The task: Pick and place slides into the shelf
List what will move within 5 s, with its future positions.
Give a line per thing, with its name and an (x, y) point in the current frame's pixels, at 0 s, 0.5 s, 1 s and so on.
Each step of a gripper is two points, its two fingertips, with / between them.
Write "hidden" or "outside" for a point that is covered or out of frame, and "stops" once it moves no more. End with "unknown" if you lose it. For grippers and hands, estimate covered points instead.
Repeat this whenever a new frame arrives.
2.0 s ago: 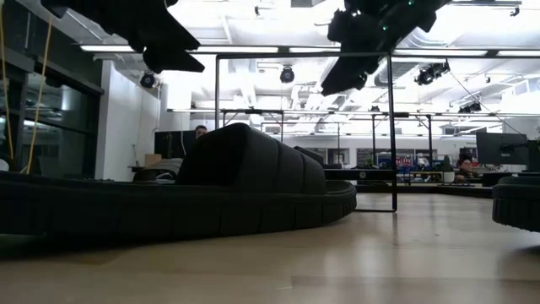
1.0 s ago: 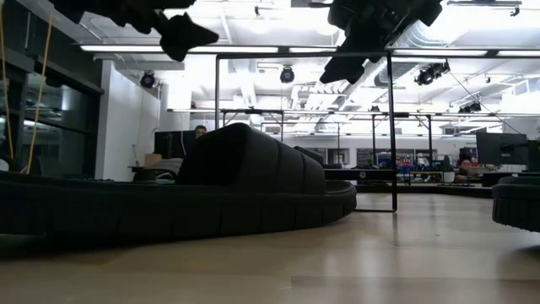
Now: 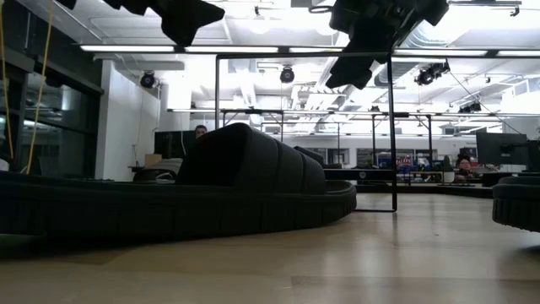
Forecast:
black slide sandal: (521, 201) (521, 201) (521, 201) (521, 201) (521, 201) (521, 201) (521, 201) (521, 201) (522, 201) (526, 198) (532, 197)
robot's left gripper: (222, 14)/outside outside outside outside outside stops
robot's right gripper: (331, 77)/(328, 88) (351, 70)/(346, 84) (351, 46)/(347, 58) outside/(407, 22) outside outside outside outside outside outside outside

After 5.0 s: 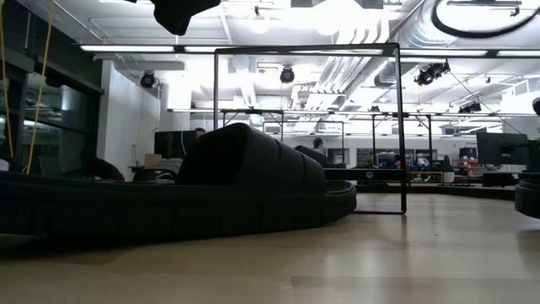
robot's left gripper: outside outside outside (220, 0)/outside (219, 1)/outside (219, 1)/outside (221, 5)/outside (221, 7)/outside (221, 5)/outside outside outside

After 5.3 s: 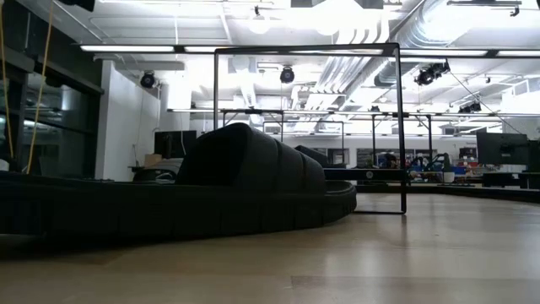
black slide sandal: hidden hidden hidden hidden hidden hidden hidden hidden hidden (430, 21) (377, 11)

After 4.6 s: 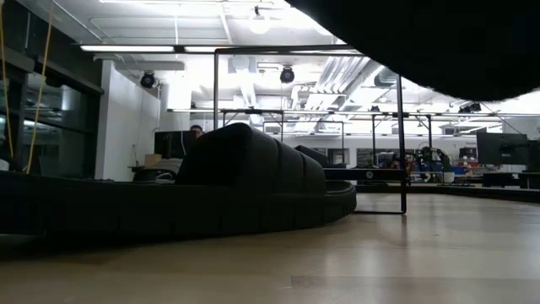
black slide sandal: (430, 21) (364, 9) (313, 4) (290, 10) (272, 35) (266, 16) (252, 5) (249, 1) (253, 0) (255, 3) (257, 5)
robot's left gripper: outside outside outside outside (223, 5)/(221, 6) outside outside outside outside outside outside
robot's right gripper: outside outside outside outside outside (340, 13)/(341, 14) outside/(330, 2) outside outside/(308, 4) outside/(298, 8) outside/(302, 14)

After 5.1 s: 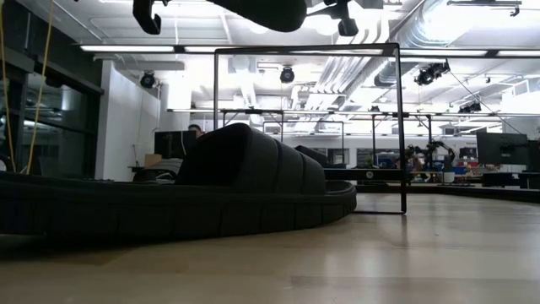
black slide sandal: (257, 5) (257, 4) (256, 2) (256, 1) (257, 4) (259, 7) (276, 46) (284, 42) (311, 24) (321, 66) (315, 102)
robot's left gripper: outside outside outside outside outside outside (202, 14)/(198, 14) (199, 32)/(196, 32) (198, 32)/(196, 32) (199, 29)/(198, 27) (199, 29)/(198, 27)
robot's right gripper: outside/(302, 14) (306, 1)/(310, 15) outside/(305, 7) outside/(296, 11) (295, 10)/(296, 12) (299, 22)/(300, 22) (313, 37)/(313, 37) (316, 33)/(316, 33) (353, 9)/(353, 9) (363, 68)/(363, 68) (362, 107)/(362, 107)

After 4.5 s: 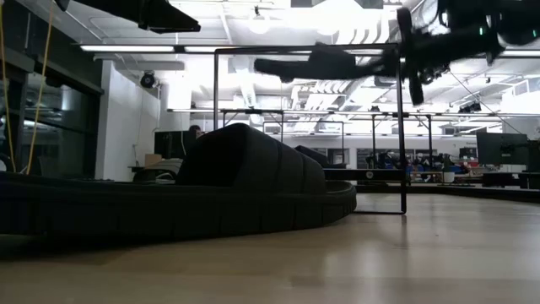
black slide sandal: (321, 66) (315, 102) (310, 139) (310, 149) (312, 153) (314, 157) stops
robot's right gripper: (363, 68)/(363, 68) (362, 107)/(362, 107) (349, 135)/(349, 135) (347, 160)/(347, 160) (346, 160)/(347, 161) (345, 156)/(350, 164) (347, 159)/(358, 170) (339, 137)/(348, 148) (342, 139)/(350, 147) (322, 87)/(324, 95) (316, 62)/(318, 73)

